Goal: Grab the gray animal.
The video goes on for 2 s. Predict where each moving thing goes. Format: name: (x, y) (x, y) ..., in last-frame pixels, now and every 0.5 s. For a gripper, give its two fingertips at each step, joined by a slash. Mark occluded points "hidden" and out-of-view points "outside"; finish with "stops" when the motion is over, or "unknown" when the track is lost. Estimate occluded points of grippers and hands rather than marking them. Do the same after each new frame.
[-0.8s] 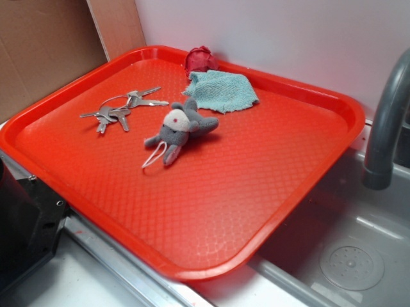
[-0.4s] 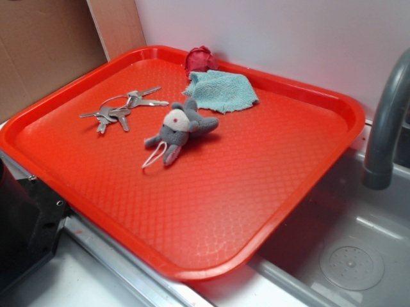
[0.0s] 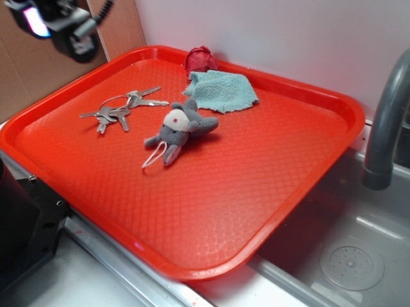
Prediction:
gray plush bunny: (181, 129) (181, 129) (166, 114) (131, 79) (95, 44)
black robot gripper: (38, 35)/(83, 59) (112, 89)/(154, 114) (143, 109)/(181, 133) (110, 78)/(143, 97) (77, 48)/(106, 62)

